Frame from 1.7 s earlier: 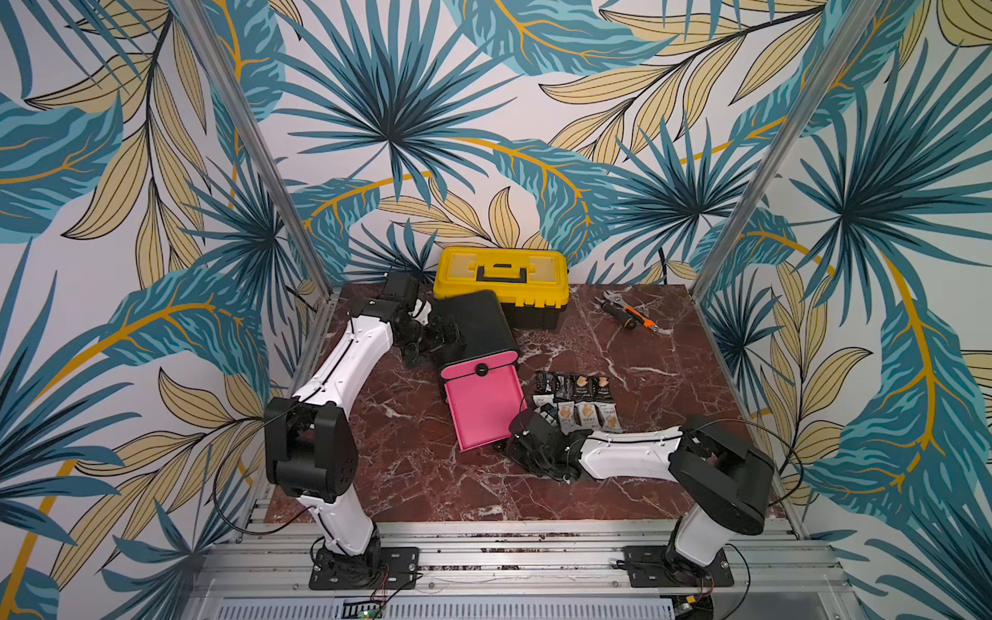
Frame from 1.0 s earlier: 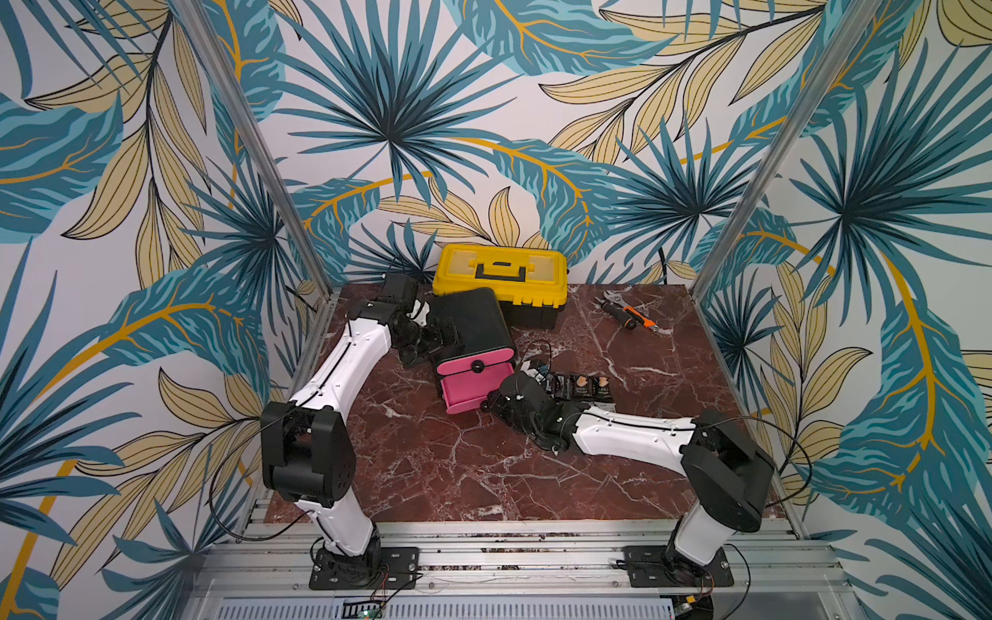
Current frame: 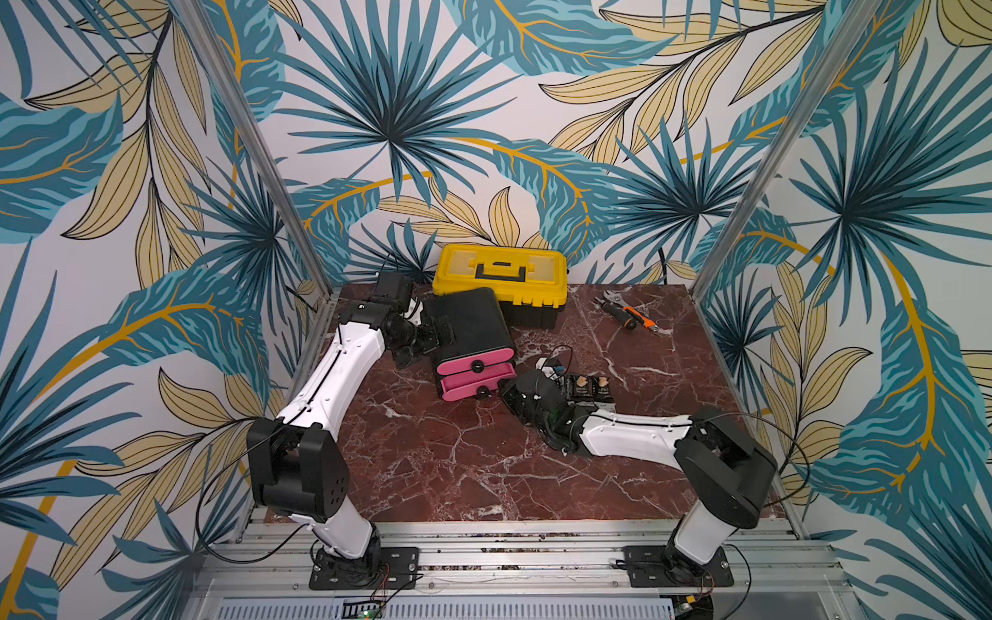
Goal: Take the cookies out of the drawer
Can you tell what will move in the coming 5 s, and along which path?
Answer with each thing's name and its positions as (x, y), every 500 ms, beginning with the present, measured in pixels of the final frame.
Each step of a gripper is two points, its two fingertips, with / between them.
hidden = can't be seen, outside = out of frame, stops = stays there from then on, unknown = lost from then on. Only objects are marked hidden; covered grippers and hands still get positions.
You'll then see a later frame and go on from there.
pink drawer with black knob: hidden hidden (467, 364) (467, 364) (467, 364) (467, 364) (467, 368) (468, 376) (470, 397) (471, 408) (473, 411)
green cookie packet: hidden hidden hidden hidden hidden hidden hidden (453, 388) (453, 403) (454, 414) (456, 417)
green cookie packet: hidden hidden hidden hidden hidden hidden hidden (470, 386) (470, 403) (473, 414) (474, 417)
green cookie packet: hidden hidden hidden hidden hidden hidden hidden (488, 378) (488, 392) (490, 402) (491, 405)
left gripper: (445, 339)/(449, 324) (444, 340)/(449, 325) (444, 341)/(449, 326) (445, 341)/(449, 327) (445, 341)/(449, 327) (445, 341)/(449, 327) (445, 341)/(449, 328) (445, 342)/(449, 329) (444, 354)/(444, 341) (445, 368)/(441, 352) (446, 375)/(439, 360)
right gripper: (499, 392)/(504, 383) (494, 391)/(499, 382) (487, 394)/(494, 385) (479, 402)/(489, 395) (466, 394)/(477, 388) (466, 394)/(475, 388) (467, 398)/(475, 393) (468, 407)/(476, 402) (468, 430)/(476, 425) (470, 444)/(476, 438) (470, 445)/(475, 436)

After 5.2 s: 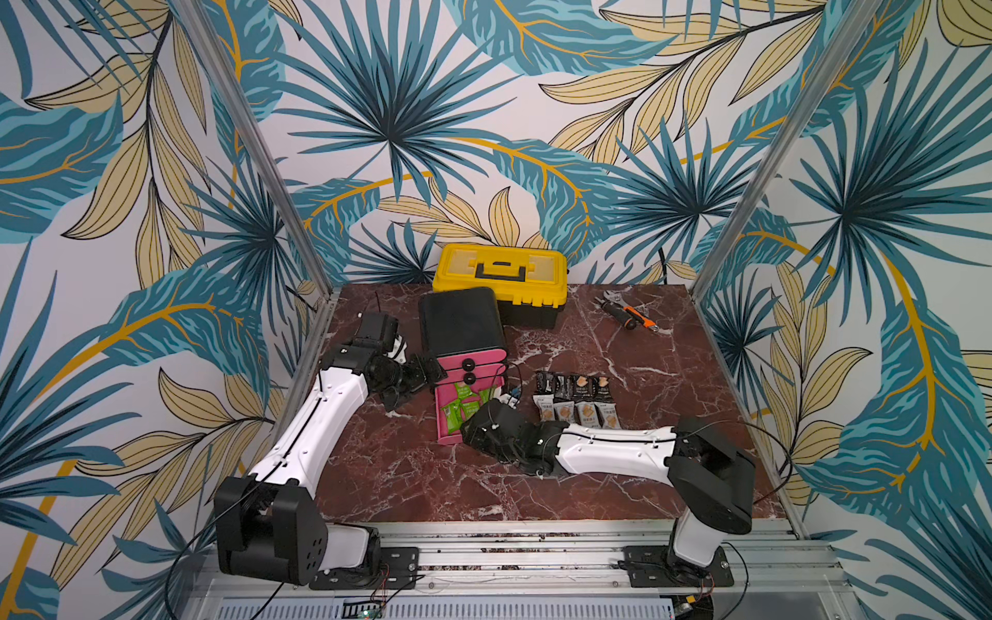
left gripper: (443, 377)/(437, 361) (415, 383)/(406, 367) (408, 391)/(397, 375) (411, 391)/(400, 375) (412, 388)/(401, 374) (415, 388)/(406, 370) (419, 388)/(411, 370) (419, 383)/(409, 366) (419, 380)/(409, 363) (417, 376)/(408, 359) (438, 377)/(429, 360)
right gripper: (462, 434)/(468, 422) (454, 412)/(462, 401) (457, 415)/(465, 405) (460, 417)/(467, 406) (451, 425)/(456, 411) (442, 425)/(451, 412) (439, 422)/(449, 412) (442, 422)/(448, 415) (442, 422)/(448, 415) (450, 420)/(456, 414) (486, 428)/(492, 422)

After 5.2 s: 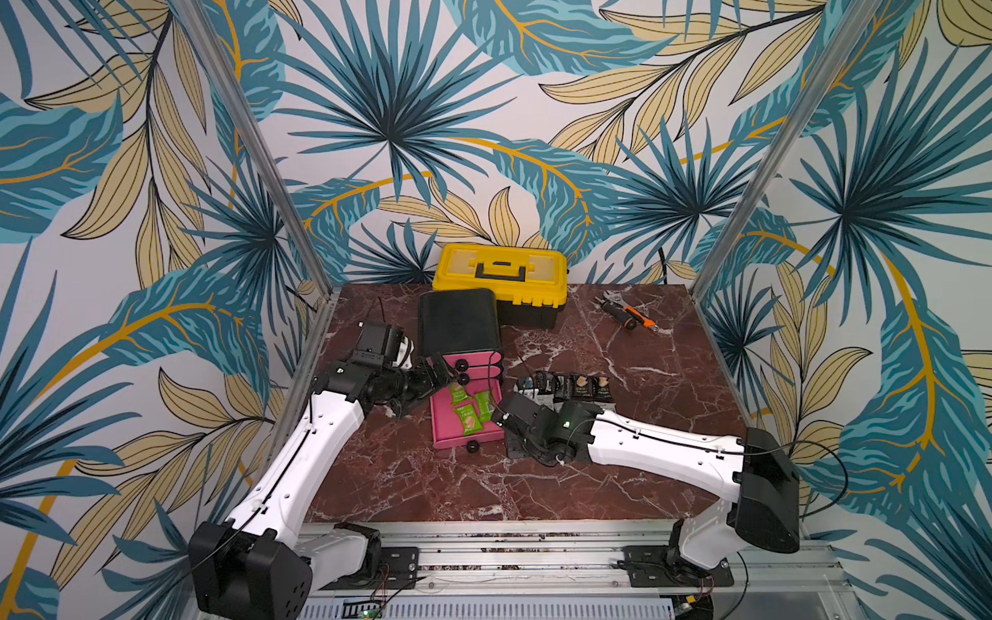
left gripper: (448, 378)/(440, 361) (460, 390)/(451, 370) (456, 399)/(444, 379) (456, 400)/(443, 380) (444, 380)/(437, 361) (437, 359)/(433, 344) stops
right gripper: (502, 432)/(508, 426) (533, 450)/(540, 445) (542, 454)/(550, 450) (541, 454)/(553, 448) (529, 428)/(540, 420) (477, 419)/(486, 408) (461, 423)/(471, 414) (458, 426)/(469, 419) (457, 428)/(466, 422) (459, 425)/(467, 421) (476, 426)/(484, 420)

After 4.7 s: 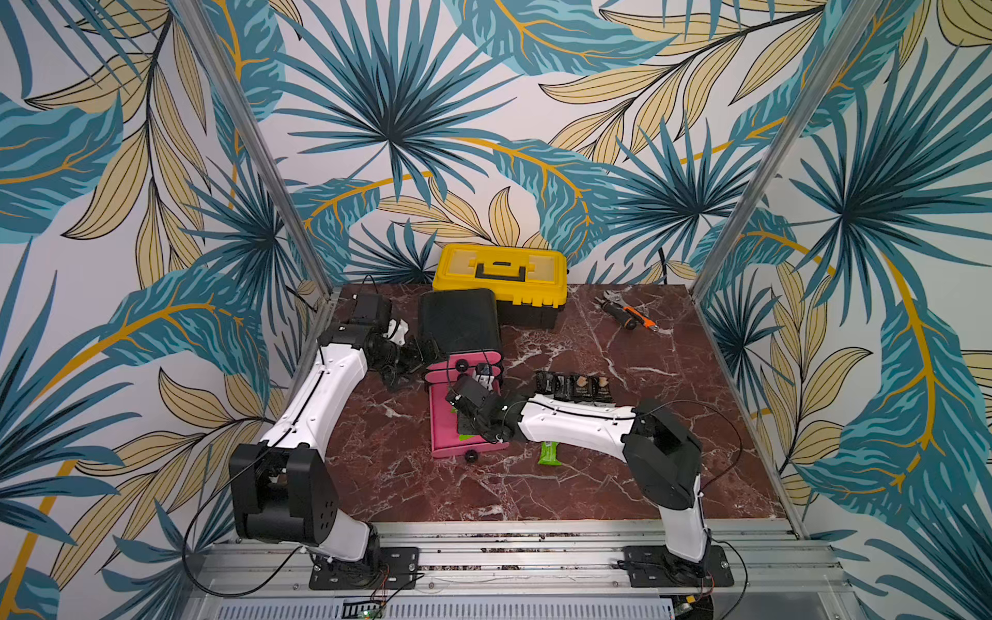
green cookie packet: (465, 426) hidden hidden (580, 454) stops
left gripper: (437, 357)/(434, 343) (442, 355)/(437, 339) (471, 381)/(467, 359) (512, 413)/(506, 388) (515, 422)/(510, 396) (487, 413)/(484, 385) (456, 393)/(452, 368) (449, 382)/(444, 363) stops
right gripper: (460, 423)/(468, 419) (490, 428)/(498, 422) (535, 438)/(543, 432) (571, 448)/(579, 443) (569, 450)/(579, 446) (559, 442)/(571, 436) (536, 427)/(547, 419) (497, 421)/(507, 413) (465, 417)/(476, 408) stops

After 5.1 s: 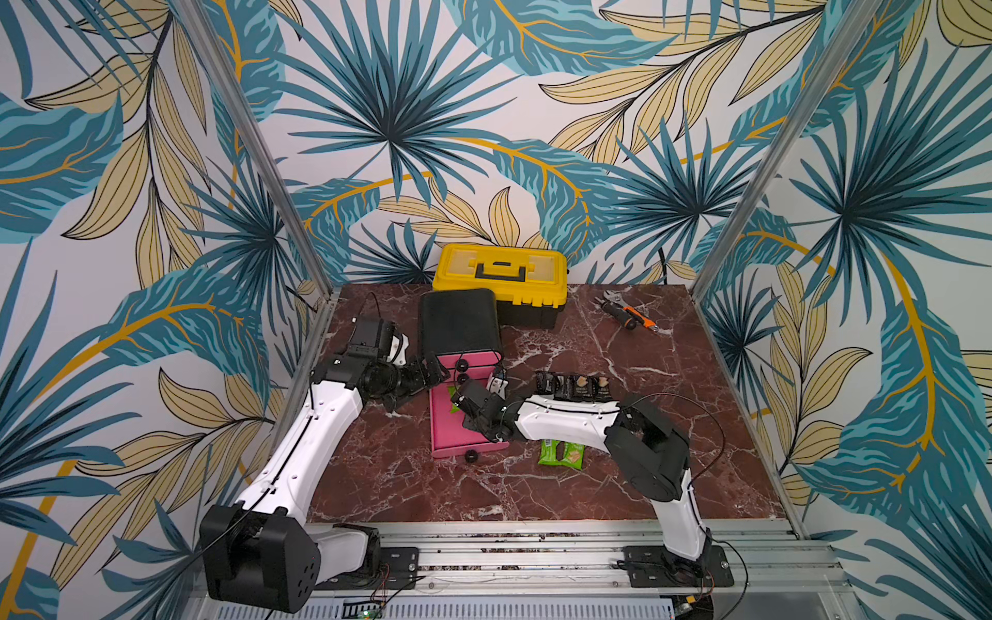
left gripper: (446, 375)/(440, 360) (446, 375)/(440, 360) (451, 373)/(445, 356) (464, 372)/(456, 352) (473, 369)/(463, 347) (465, 362)/(457, 340) (453, 352)/(446, 332) (441, 343)/(436, 326) stops
right gripper: (467, 419)/(474, 412) (468, 422)/(476, 415) (496, 428)/(504, 422) (545, 441)/(553, 434) (587, 450)/(595, 445) (586, 453)/(598, 448) (572, 443)/(585, 436) (523, 418)/(533, 408) (473, 406)/(481, 395) (460, 406)/(468, 395) (456, 408)/(463, 397)

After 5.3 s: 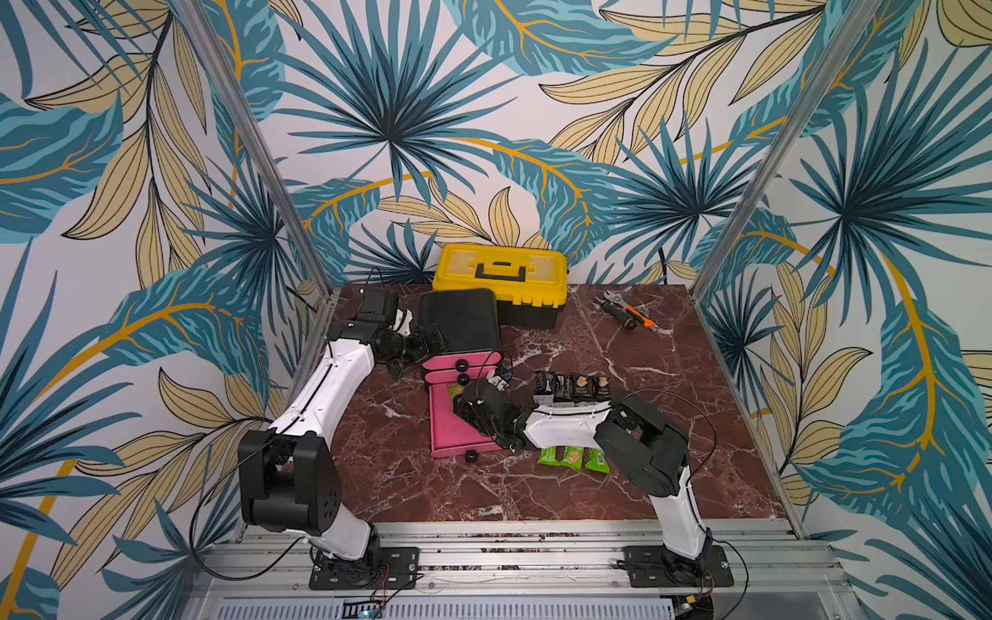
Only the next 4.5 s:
green cookie packet: (457, 397) (460, 400) (476, 406) (556, 423) hidden hidden hidden (618, 462) (618, 462) hidden
left gripper: (440, 349)/(436, 333) (440, 348)/(436, 333) (440, 344)/(436, 329) (439, 339)/(433, 322) (442, 335)/(434, 318) (448, 334)/(440, 316) (449, 332)/(441, 313) (445, 329)/(437, 310) stops
right gripper: (454, 406)/(460, 398) (460, 407)/(464, 401) (476, 414)/(481, 408) (556, 431)/(561, 424) (594, 447)/(601, 441) (608, 456)/(615, 450) (604, 450)/(613, 443) (582, 441)/(592, 432) (520, 436)/(528, 425) (490, 450)/(496, 441)

